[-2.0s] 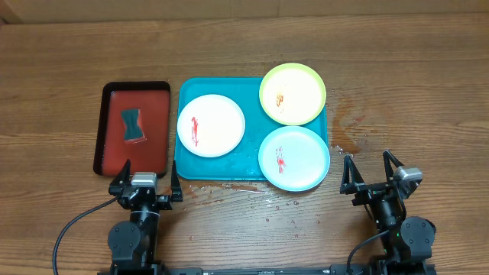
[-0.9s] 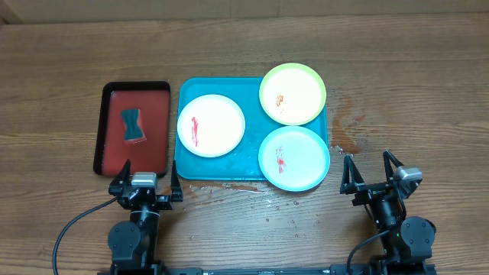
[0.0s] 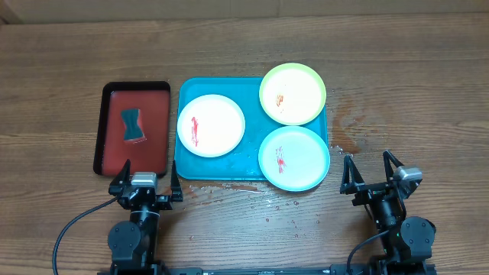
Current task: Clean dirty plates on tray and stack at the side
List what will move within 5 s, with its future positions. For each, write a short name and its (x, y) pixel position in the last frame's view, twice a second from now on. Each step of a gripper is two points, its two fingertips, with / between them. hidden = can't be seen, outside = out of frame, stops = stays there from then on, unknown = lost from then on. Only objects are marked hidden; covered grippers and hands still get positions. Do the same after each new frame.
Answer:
robot's left gripper: (130, 161)/(172, 162) (130, 161)/(172, 162) (130, 162)/(172, 163) (118, 154)/(166, 156) (109, 127)/(161, 130) (135, 111)/(180, 111) (113, 110)/(156, 103) (96, 107)/(137, 99) (100, 114)/(131, 108) (111, 116)/(128, 112) (126, 130)/(137, 128)
robot's right gripper: (347, 156)/(385, 151) (347, 156)/(385, 151) (344, 158)/(381, 152) (348, 151)/(388, 142) (354, 117)/(398, 114) (337, 94)/(375, 98) (262, 108)/(282, 109) (242, 124)/(250, 124) (246, 126)/(246, 126) stops

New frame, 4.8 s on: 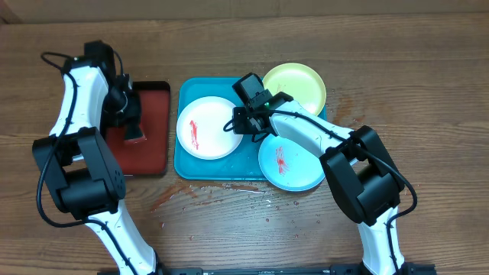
white plate: (210, 128) (210, 128) (210, 129) (209, 130) (215, 132) (222, 128) (223, 126) (222, 126) (222, 127) (221, 129) (220, 132)
green and red sponge: (133, 125) (133, 126) (135, 114) (138, 102) (199, 115) (205, 126) (214, 129) (215, 132) (210, 133) (205, 130) (200, 127)
robot's left gripper: (122, 123)/(136, 120) (124, 126)/(135, 125) (133, 125)/(134, 125) (137, 99)/(138, 99) (201, 113)/(201, 113) (204, 130)/(204, 130) (228, 130)/(228, 130) (196, 123)/(196, 123) (229, 129)/(229, 129) (204, 139)/(204, 139) (215, 118)/(216, 118)
robot's right gripper: (245, 126)/(246, 126) (245, 126)/(246, 126) (245, 126)/(246, 126) (245, 129)/(245, 129) (253, 134)/(253, 134) (261, 130)/(261, 130) (260, 129)/(260, 129) (259, 128)/(259, 128) (257, 135)/(257, 135) stops

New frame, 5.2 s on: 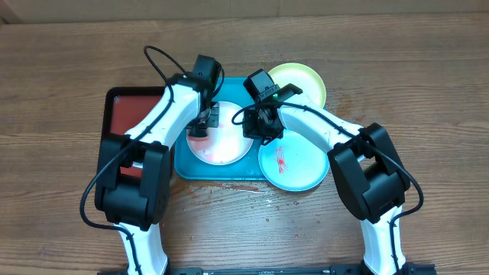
white plate: (220, 133) (220, 133) (220, 133) (220, 133) (228, 127) (236, 120) (238, 116) (238, 112) (237, 92) (220, 111) (223, 126)
green and red sponge: (199, 125) (181, 129) (163, 132) (146, 135) stops
robot's left gripper: (194, 123)/(194, 123) (156, 106)/(156, 106) (136, 129)/(136, 129) (141, 136)/(145, 135) (114, 117)/(150, 107) (118, 94)/(154, 82) (120, 94)/(156, 81) (121, 88)/(157, 76) (122, 89)/(158, 76) (122, 90)/(158, 77) (137, 91)/(165, 81)
robot's right gripper: (256, 136)/(256, 136) (256, 137)/(256, 137) (256, 137)/(256, 137) (256, 136)/(256, 136) (256, 136)/(256, 136) (270, 121)/(270, 121) (274, 109)/(274, 109) (269, 107)/(269, 107) (278, 86)/(278, 86) (259, 107)/(259, 107) (259, 128)/(259, 128)

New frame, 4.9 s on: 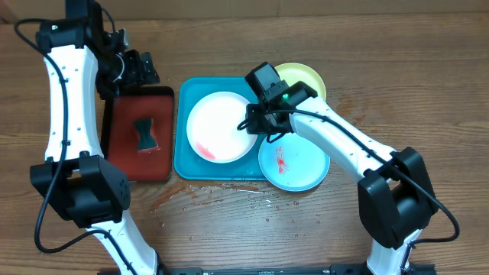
green and red sponge: (146, 135) (146, 135) (146, 135) hidden hidden hidden (146, 135) (146, 135) (157, 130) (197, 112) (213, 123)
robot's left gripper: (128, 91)/(160, 79) (157, 88)/(188, 77) (152, 88)/(184, 75) (184, 109)/(196, 107) (199, 123)/(199, 123) (142, 121)/(151, 118) (140, 134)/(150, 131) (139, 136)/(149, 133) (142, 138)/(142, 138) (188, 95)/(188, 95) (208, 122)/(208, 122)

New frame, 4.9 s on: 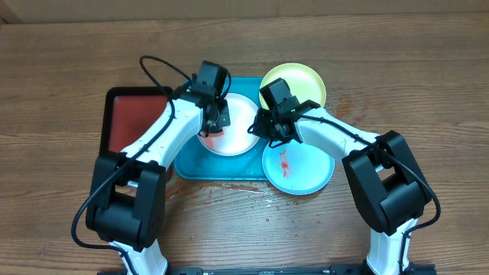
white plate: (228, 124) (228, 124) (229, 126) (230, 130) (232, 129) (238, 110) (243, 82) (244, 74) (249, 100) (322, 84) (364, 95)
green and red sponge: (213, 123) (213, 121) (219, 125) (201, 114) (180, 103) (173, 102) (173, 102) (175, 102) (177, 102) stops
robot's left gripper: (210, 120)/(210, 120) (206, 118)/(206, 118) (214, 125)/(214, 125) (213, 108)/(213, 108) (180, 100)/(180, 100) (174, 99)/(174, 99) (174, 99)/(174, 99) (174, 100)/(175, 100) (179, 99)/(179, 99) stops
robot's right gripper: (264, 131)/(264, 131) (264, 131)/(264, 132) (264, 132)/(264, 132) (264, 132)/(264, 132) (261, 123)/(261, 123) (277, 104)/(277, 104) (273, 89)/(273, 89) (273, 86)/(273, 86) (284, 106)/(284, 106) (350, 90)/(350, 90) (440, 115)/(440, 115)

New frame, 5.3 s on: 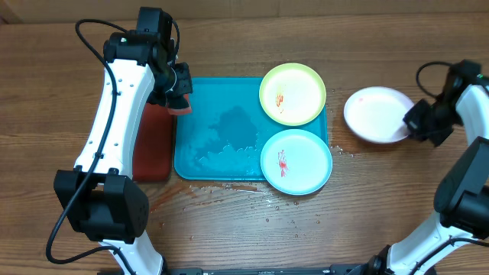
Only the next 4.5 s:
white plate: (379, 115) (374, 124) stops
light blue plate: (296, 162) (296, 162) (296, 162) (296, 162) (296, 163) (284, 161) (244, 144) (234, 139) stops
green and red sponge: (179, 98) (184, 97) (194, 97) stops
robot's left gripper: (180, 95)/(180, 95) (184, 94)/(185, 94) (197, 94)/(198, 94) stops
robot's right gripper: (411, 135)/(411, 135) (397, 149)/(402, 153) (364, 137)/(372, 141) (330, 165)/(339, 168) (330, 171)/(331, 172) (323, 173)/(323, 173) (272, 150)/(272, 150) (267, 152)/(267, 152) (265, 144)/(274, 147) (264, 140)/(274, 142)

